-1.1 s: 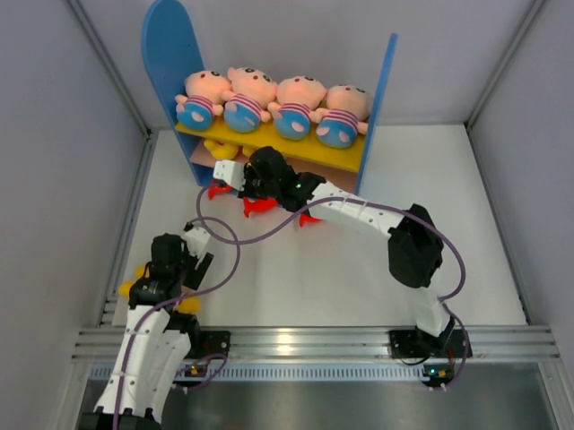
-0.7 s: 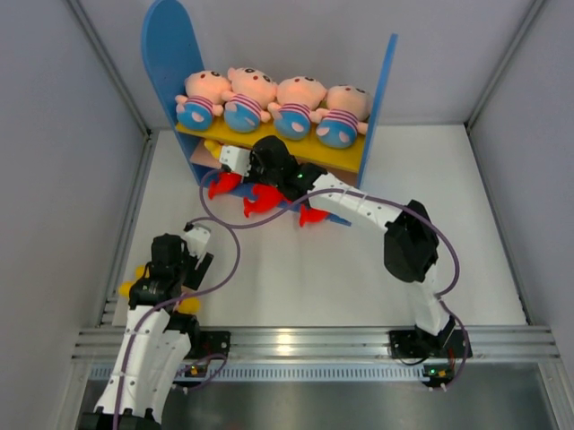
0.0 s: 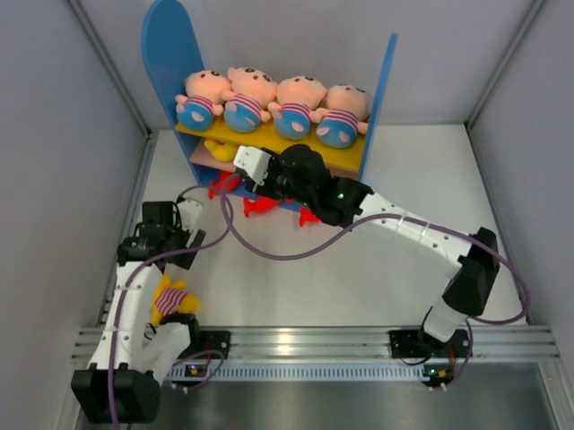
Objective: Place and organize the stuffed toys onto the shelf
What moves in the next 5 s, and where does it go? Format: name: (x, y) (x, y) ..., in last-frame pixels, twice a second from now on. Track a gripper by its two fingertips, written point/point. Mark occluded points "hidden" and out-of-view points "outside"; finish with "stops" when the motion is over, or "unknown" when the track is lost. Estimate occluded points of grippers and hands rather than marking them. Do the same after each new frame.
yellow plush with striped shirt: (163, 292) (166, 291) (171, 288) (174, 286) (176, 272) (183, 235) (194, 213) (194, 212) (192, 209) (230, 215) (291, 210)
robot's left gripper: (157, 245)/(185, 258) (125, 293)/(154, 297) (155, 282)/(155, 282) (147, 262)/(171, 270) (167, 271)/(168, 272) (175, 202)/(175, 202) (185, 192)/(185, 192) (186, 194)/(186, 194) (183, 193)/(183, 193) (170, 191)/(188, 199) (156, 208)/(182, 210)
robot's right gripper: (257, 180)/(263, 165) (261, 215)/(271, 190) (258, 228)/(269, 205) (263, 240)/(275, 216) (262, 242)/(273, 217) (249, 241)/(263, 213) (215, 250)/(225, 217) (193, 251)/(202, 221) (189, 238)/(201, 213) (203, 223)/(204, 222) (302, 231)/(302, 229)

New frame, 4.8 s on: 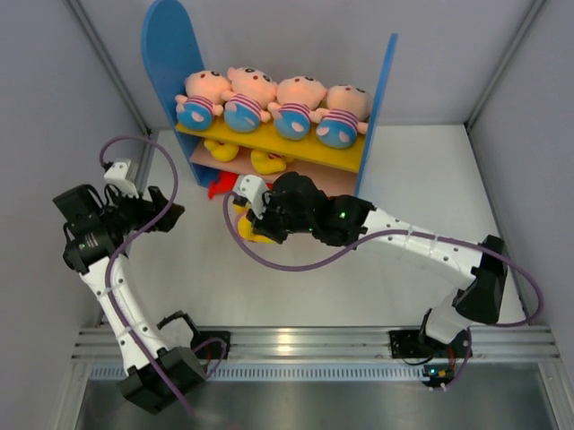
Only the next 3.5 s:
yellow plush with striped shirt: (257, 220) (314, 200) (321, 189) hidden hidden hidden hidden (321, 163)
robot's left gripper: (157, 203)/(183, 207) (154, 209)/(180, 211) (153, 211)/(180, 212) (154, 211)/(180, 212) (156, 215)/(181, 216) (155, 215)/(181, 217) (155, 216)/(181, 217) (159, 227)/(184, 227)
robot's right gripper: (254, 228)/(255, 226) (323, 217)/(323, 215) (326, 193)/(325, 191) (329, 191)/(328, 190) (328, 185)/(328, 183) (323, 177)/(323, 167) (317, 195)/(318, 164) (297, 221)/(314, 188)

